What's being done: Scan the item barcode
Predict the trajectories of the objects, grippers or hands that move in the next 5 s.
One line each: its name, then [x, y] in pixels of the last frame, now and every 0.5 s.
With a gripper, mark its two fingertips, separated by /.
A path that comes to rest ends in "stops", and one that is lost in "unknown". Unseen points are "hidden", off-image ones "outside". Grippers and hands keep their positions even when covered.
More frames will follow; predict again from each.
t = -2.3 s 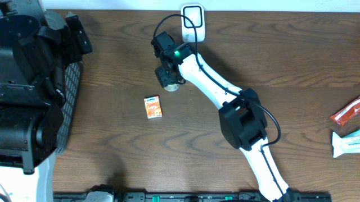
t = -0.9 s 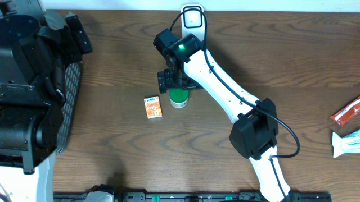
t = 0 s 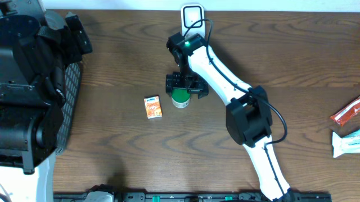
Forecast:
white jar with green lid: [181, 98] [181, 98] [183, 98] [185, 99] [187, 98] [187, 88] [186, 94] [185, 97] [185, 97] [186, 98] [190, 101]
robot's right gripper: [171, 97]/[196, 98] [173, 98]/[198, 98] [175, 100]/[196, 100] [177, 99]/[193, 100] [182, 100]/[198, 101] [179, 89]/[196, 91] [181, 91]/[195, 98] [176, 93]/[194, 101] [176, 96]/[197, 101] [176, 100]/[195, 103] [179, 103]/[195, 106]

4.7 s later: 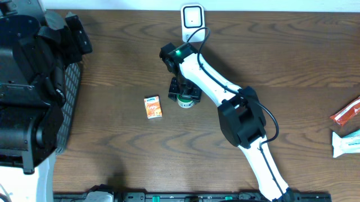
white jar with green lid: [186, 99] [193, 102] [186, 97] [185, 96] [195, 72] hidden hidden hidden hidden hidden [324, 75]
robot's right gripper: [178, 100]/[193, 103] [185, 104]/[202, 106] [175, 98]/[191, 102] [175, 99]/[190, 101] [181, 73]/[201, 70] [176, 24]/[196, 19] [184, 15]/[201, 10] [184, 10]/[200, 5] [190, 16]/[205, 11] [231, 35]/[250, 32] [299, 60]/[316, 69]

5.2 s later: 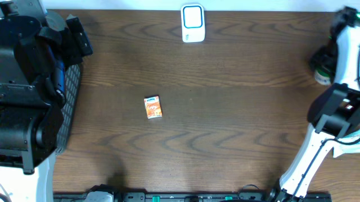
white jar with green lid: [324, 75] [329, 81] [334, 86] [340, 92] stops
small orange tissue pack: [153, 107] [153, 107] [153, 107] [153, 107] [153, 107] [155, 111] [166, 120] [178, 126] [181, 126] stops
robot's right gripper: [319, 72]/[334, 82] [328, 86]/[349, 104] outside [219, 45]/[243, 57] [149, 86]/[169, 85] [146, 95]/[146, 95] [157, 121]/[157, 121] [174, 133]/[174, 133] [181, 124]/[181, 124] [166, 119]/[168, 116] [172, 127]/[174, 125]

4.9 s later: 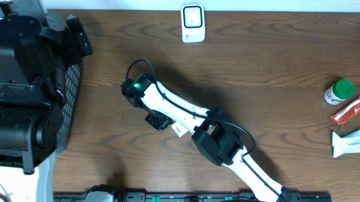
small orange tissue pack: [182, 126] hidden [209, 113] [209, 113] [209, 113] [209, 114] [208, 114] [205, 113] [203, 114] [204, 114] [202, 111]
robot's right gripper: [170, 125]/[172, 123] [196, 136]/[196, 136] [203, 118]/[203, 117] [182, 102]/[210, 96] [187, 99]/[214, 104] [193, 106]/[218, 112] [195, 108]/[220, 113] [188, 106]/[211, 107] [190, 118]/[214, 112] [192, 115]/[211, 108] [194, 115]/[209, 109]

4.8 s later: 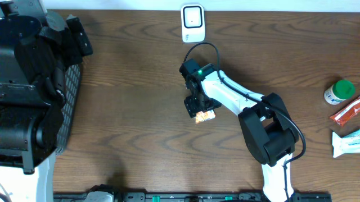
small orange tissue pack: [204, 114] [200, 105] [195, 101] [188, 103] [181, 105] [177, 106] [173, 107] [170, 108] [170, 107] [170, 107] [177, 108]
robot's right gripper: [193, 115]/[209, 108] [193, 110]/[207, 105] [181, 101]/[199, 98] [175, 107]/[200, 107] [182, 99]/[191, 98] [195, 105]/[197, 105] [175, 123]/[176, 122] [161, 123]/[167, 122] [164, 106]/[187, 97] [159, 108]/[182, 99] [160, 107]/[181, 102]

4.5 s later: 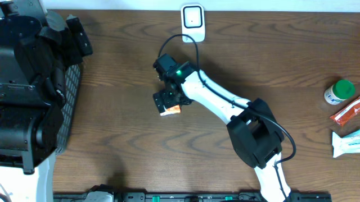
small orange tissue pack: [170, 107] [177, 108] [184, 108] [190, 109] [191, 111] [192, 113] [192, 109] [193, 101] [200, 71] hidden hidden
robot's right gripper: [159, 108]/[182, 99] [160, 107]/[181, 102] [169, 111]/[181, 109] [184, 107]/[196, 107] [185, 112]/[197, 112] [183, 113]/[195, 113] [184, 110]/[194, 110] [188, 97]/[195, 97] [194, 52]/[202, 52] [193, 4]/[201, 3] [190, 1]/outside

